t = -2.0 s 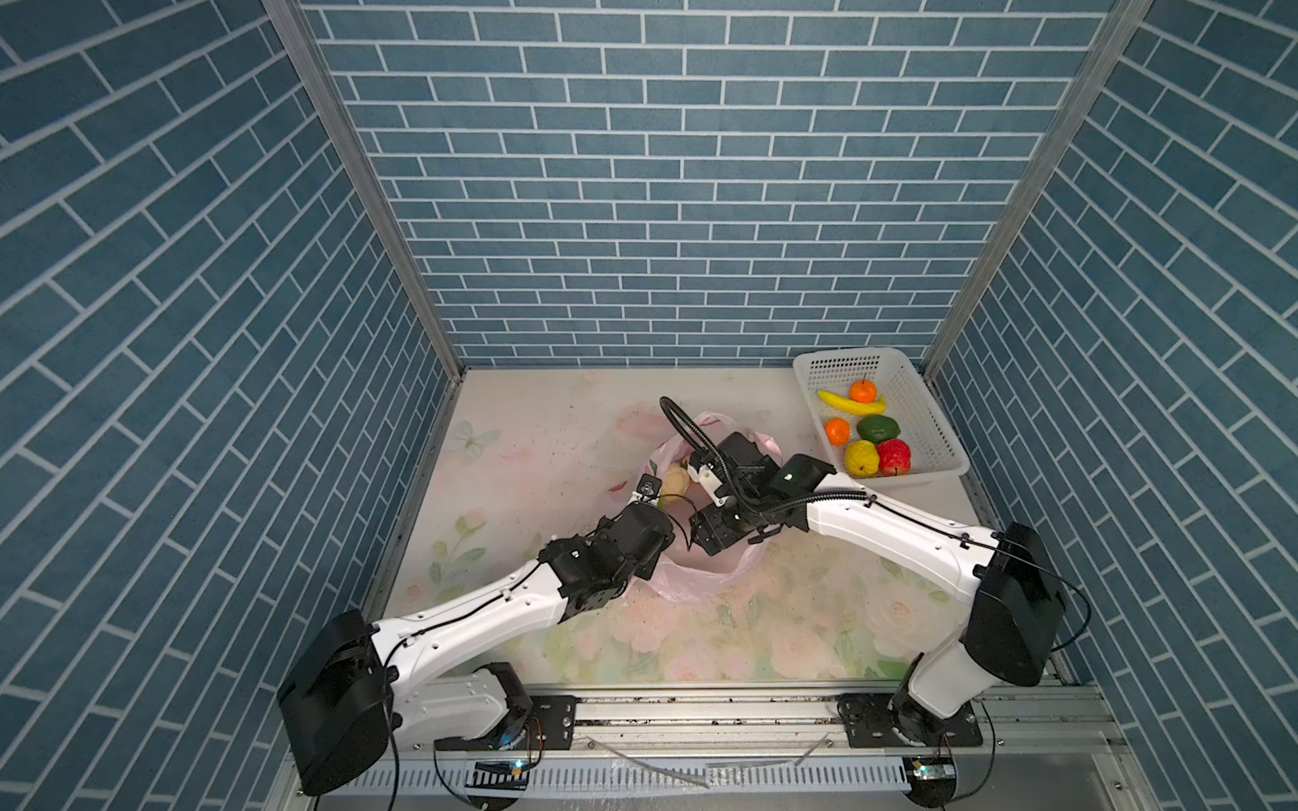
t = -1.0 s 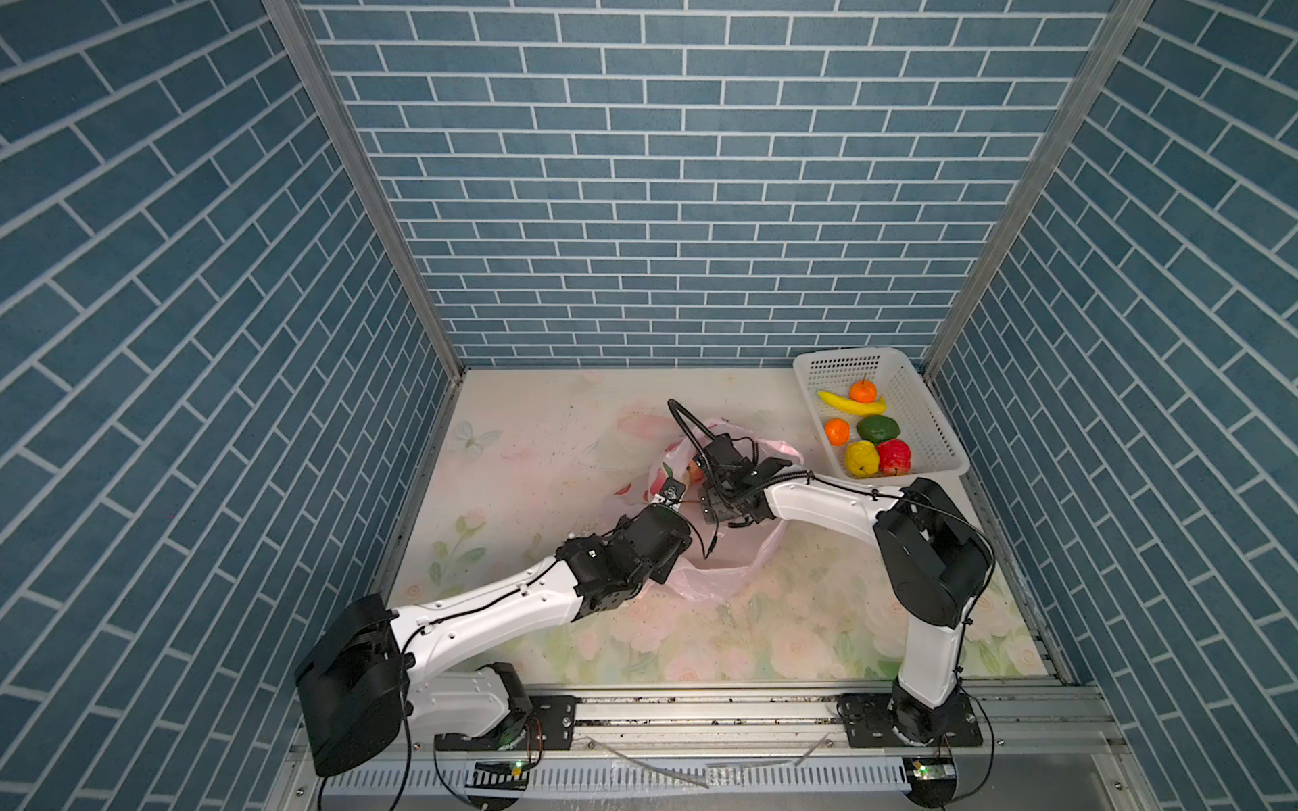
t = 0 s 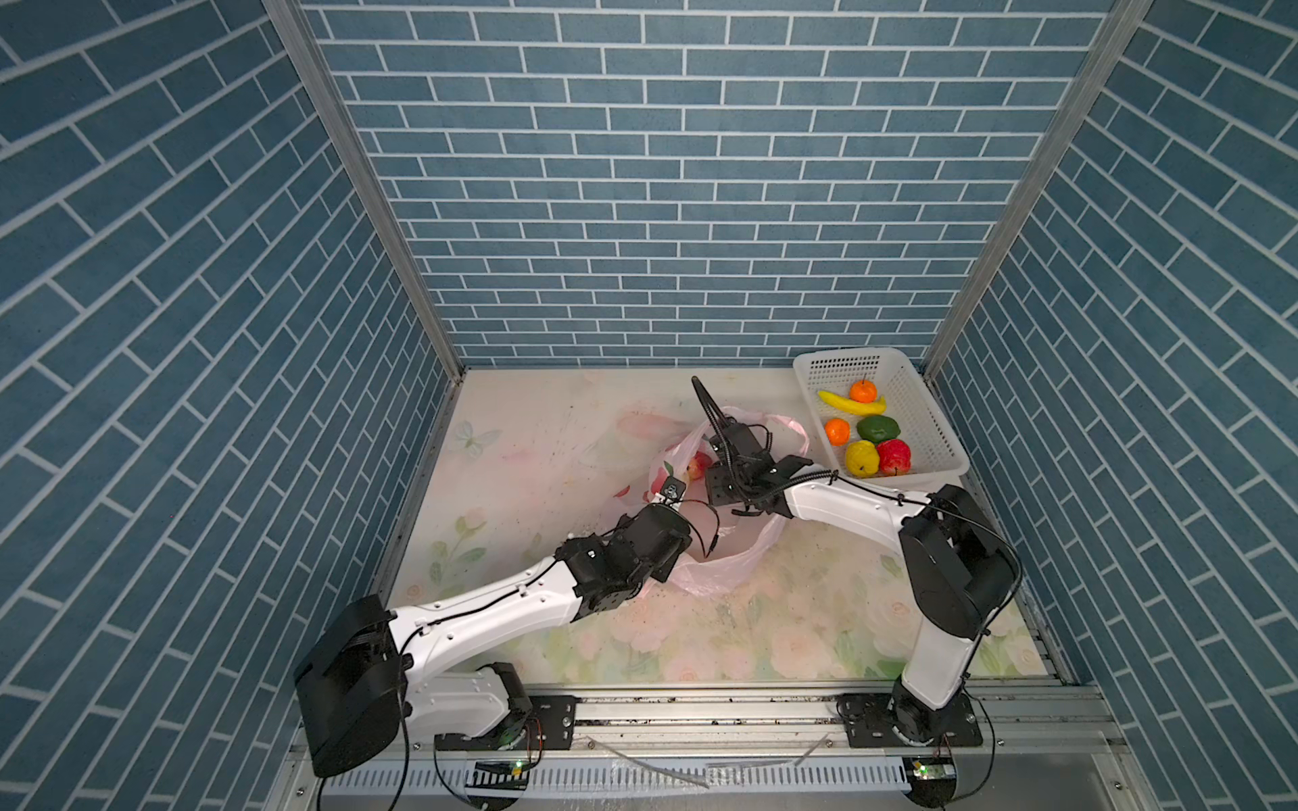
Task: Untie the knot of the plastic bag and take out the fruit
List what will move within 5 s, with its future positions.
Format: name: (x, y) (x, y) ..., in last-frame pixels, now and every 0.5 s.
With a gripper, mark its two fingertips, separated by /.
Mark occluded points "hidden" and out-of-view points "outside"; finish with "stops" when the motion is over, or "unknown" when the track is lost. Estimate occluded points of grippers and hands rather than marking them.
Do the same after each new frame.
dark brown avocado: hidden hidden (722, 458) (842, 386) (886, 410) (909, 433) stops
robot's right gripper: (707, 483)/(732, 479) (693, 487)/(718, 482) (710, 460)/(736, 455) (829, 379)/(857, 384) (871, 402)/(895, 412) (896, 424)/(926, 436) (897, 428)/(936, 442) (881, 412)/(924, 426) (775, 390)/(822, 389) (697, 451)/(737, 435) (682, 538)/(714, 518)

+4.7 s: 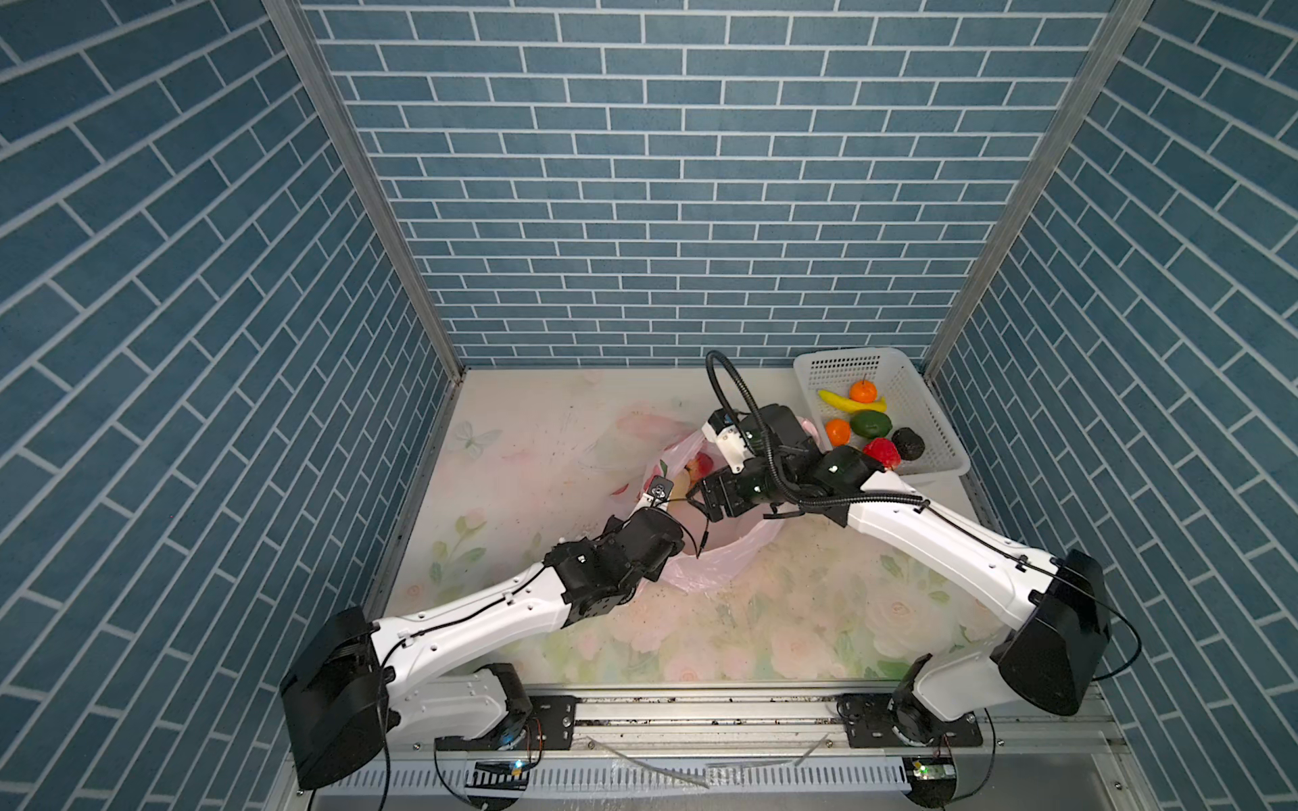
pink plastic bag: (718, 505) (718, 514) (717, 521) (705, 519) (694, 517) (694, 516) (694, 513) (697, 509) stops
light green round fruit: hidden hidden (663, 513) hidden hidden hidden (680, 527) (706, 482) (778, 395) (846, 378) (843, 399)
robot's left gripper: (647, 525)/(648, 526) (635, 535)/(636, 535) (636, 536)/(637, 537) (641, 539)/(642, 539) (635, 549)/(636, 549) (636, 546)/(637, 546) (640, 540)/(641, 541) (639, 537)/(640, 537) stops
robot's right gripper: (688, 498)/(725, 480) (677, 561)/(707, 539) (656, 549)/(692, 532) (632, 518)/(667, 510) (628, 511)/(659, 509) (635, 511)/(663, 510) (655, 516)/(684, 511) (668, 490)/(697, 485) (756, 368)/(783, 373) (837, 356)/(865, 370) (836, 375)/(862, 389)

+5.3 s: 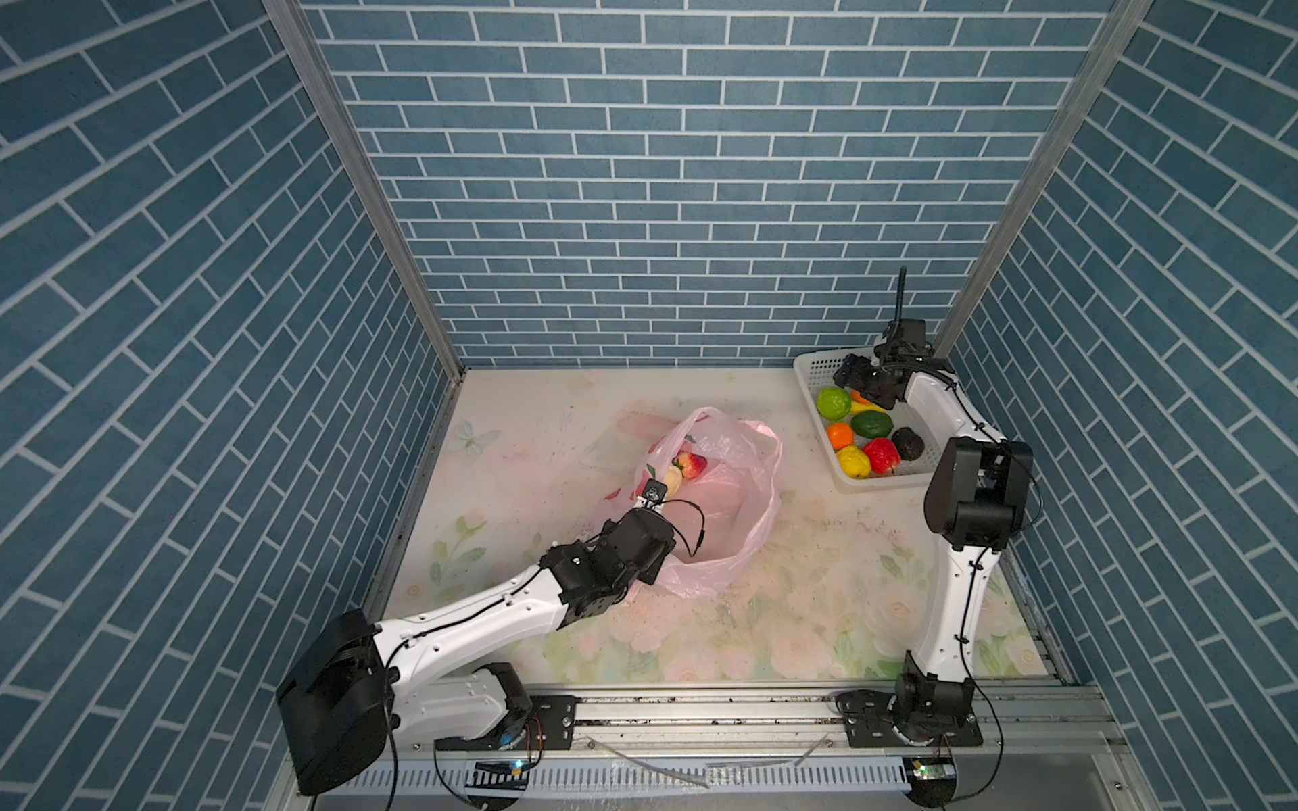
robot's right gripper: (834, 377)/(865, 392) (832, 375)/(864, 391) (814, 370)/(852, 382) (732, 420)/(769, 416) (674, 472)/(710, 452) (671, 500)/(707, 478) (672, 529)/(706, 509) (674, 552)/(705, 531) (672, 557)/(704, 537) (653, 499)/(691, 494) (649, 488)/(686, 493)

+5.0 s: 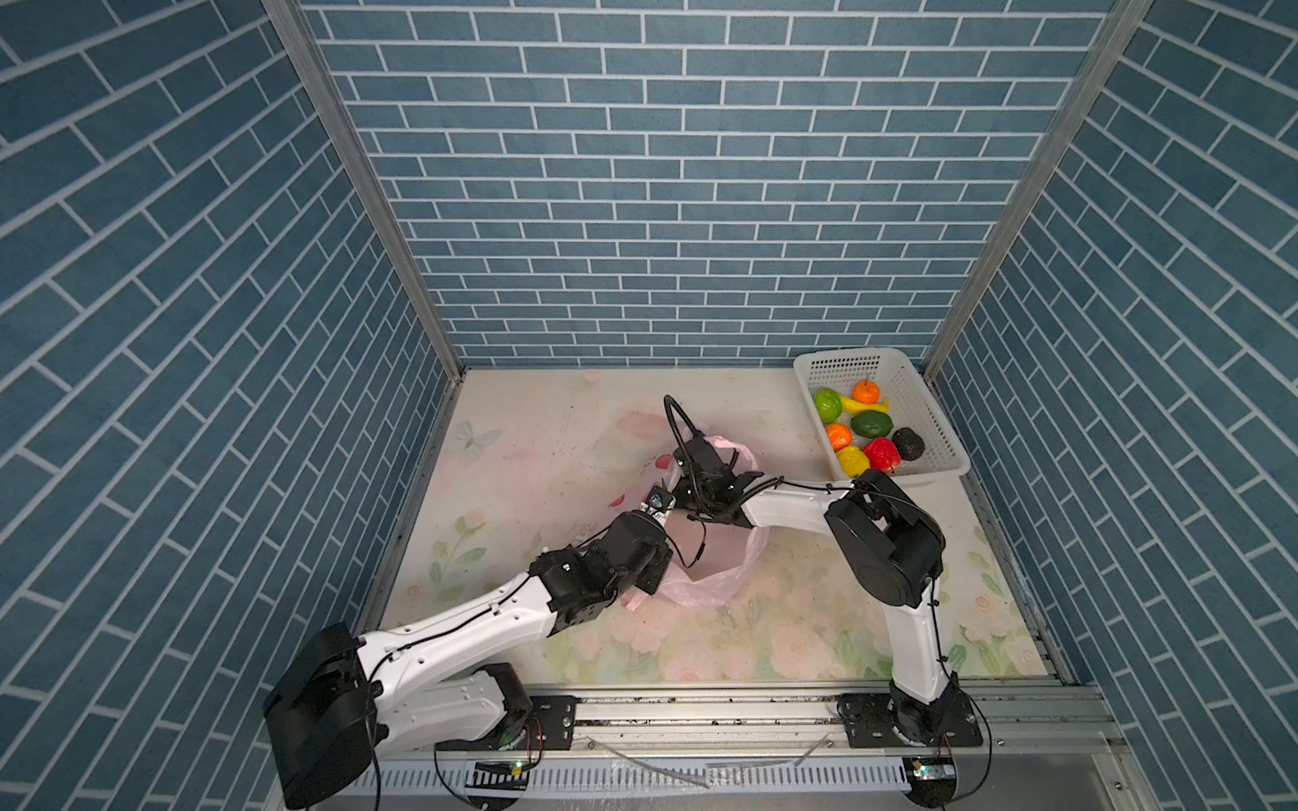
beige round fruit: hidden hidden hidden (707, 508) (772, 450) (851, 410) (877, 414) (864, 428) (856, 442) (856, 442) hidden
robot's right gripper: (648, 486)/(686, 491) (652, 481)/(677, 487) (665, 495)/(691, 494) (683, 497)/(711, 492) (749, 414)/(778, 412) (848, 386)/(879, 393) (866, 396)/(892, 406) (856, 395)/(894, 408) (856, 388)/(898, 402) (802, 399)/(845, 404) (737, 446)/(781, 435)

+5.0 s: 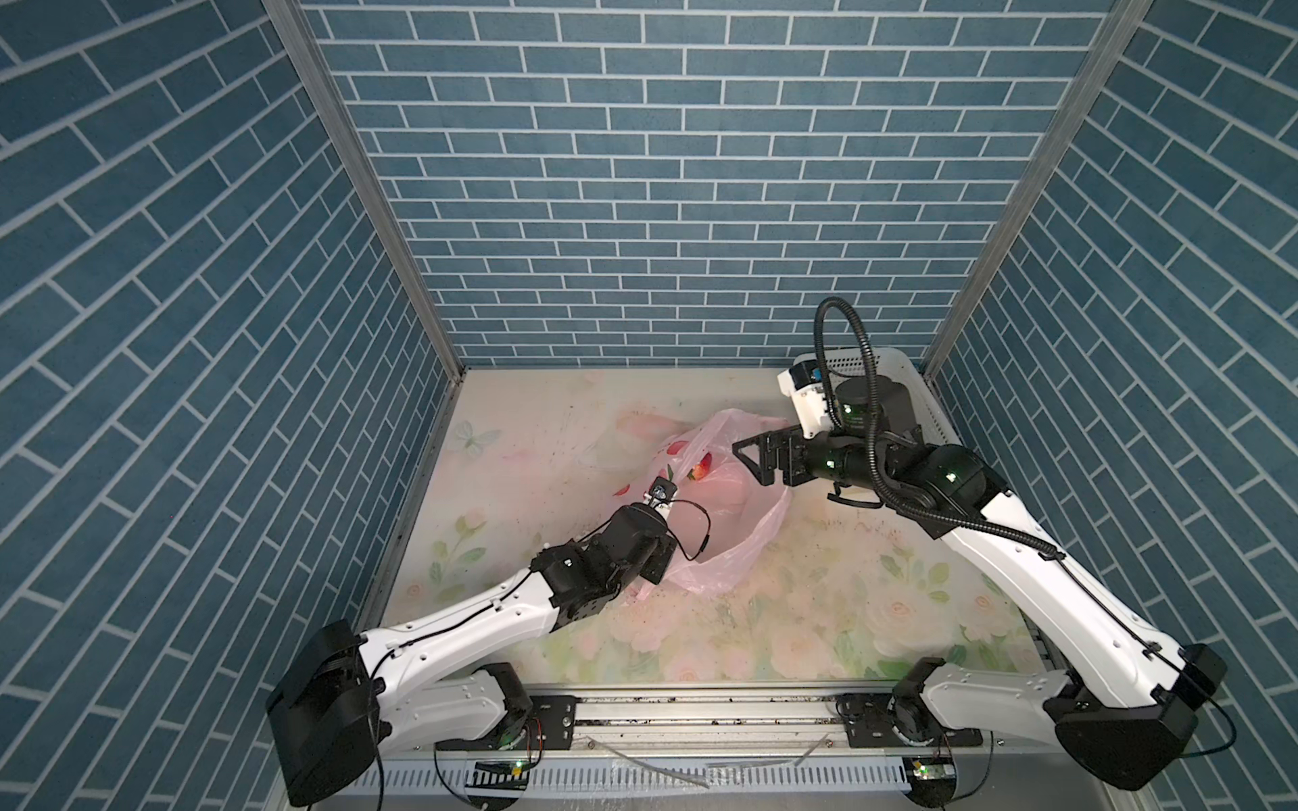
red and yellow strawberry: (698, 466) (701, 469) (704, 470) hidden hidden hidden hidden hidden (722, 485) hidden hidden
robot's left gripper: (661, 529)/(662, 529) (665, 527)/(666, 528) (670, 526)/(671, 527) (683, 537)/(684, 538) (689, 544)/(690, 544) (694, 546)/(694, 546) (694, 547)/(694, 547) (689, 539)/(689, 540) (690, 538)/(691, 539) (702, 545)/(703, 545) (706, 549)/(707, 550)
robot's right gripper: (737, 446)/(781, 435) (697, 500)/(736, 485) (699, 535)/(732, 521) (694, 513)/(731, 512) (697, 478)/(734, 489) (701, 465)/(738, 478) (713, 464)/(729, 471) (713, 474)/(723, 477) (713, 480)/(737, 489) (724, 456)/(750, 470) (720, 451)/(748, 466)

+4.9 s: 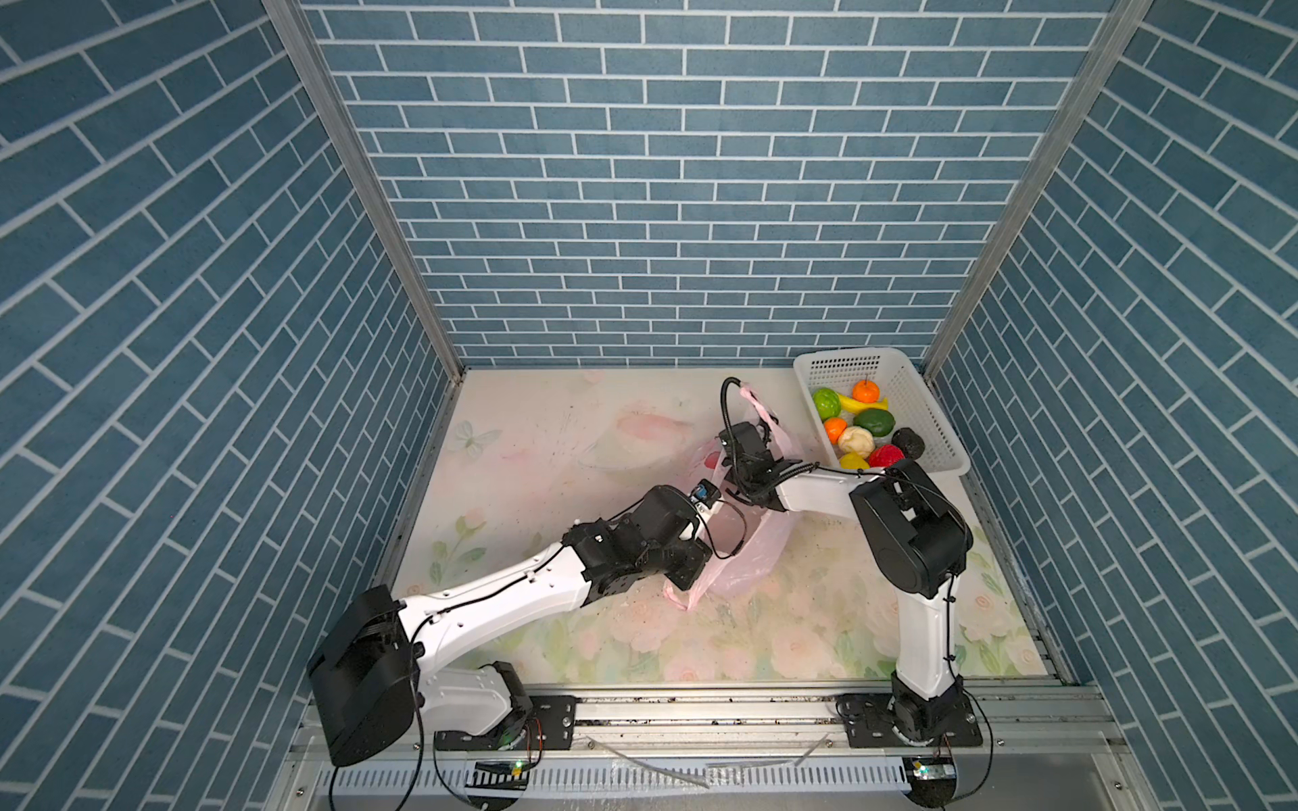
pink plastic bag: (736, 505) (734, 501) (738, 497) (738, 495) (728, 495) (726, 490) (728, 488) (729, 487) (730, 487) (725, 482) (722, 462)
red and yellow strawberry: hidden hidden hidden (720, 481) (730, 495) (803, 447) hidden hidden (886, 393) stops
robot's left gripper: (705, 549)/(706, 550) (706, 551)/(707, 551) (696, 541)/(696, 542) (683, 531)/(684, 532) (671, 523)/(672, 523) (660, 519)/(661, 520) (660, 519)/(661, 520) (661, 518)/(662, 518) (662, 517)/(662, 518) (659, 515)/(660, 515) (654, 469)/(658, 471)
robot's right gripper: (720, 453)/(749, 468) (725, 451)/(743, 460) (713, 460)/(731, 468) (702, 477)/(720, 484) (720, 501)/(739, 505) (784, 457)/(805, 462) (867, 413)/(887, 425) (876, 389)/(893, 400) (876, 379)/(904, 396) (879, 378)/(909, 396) (847, 424)/(880, 441)

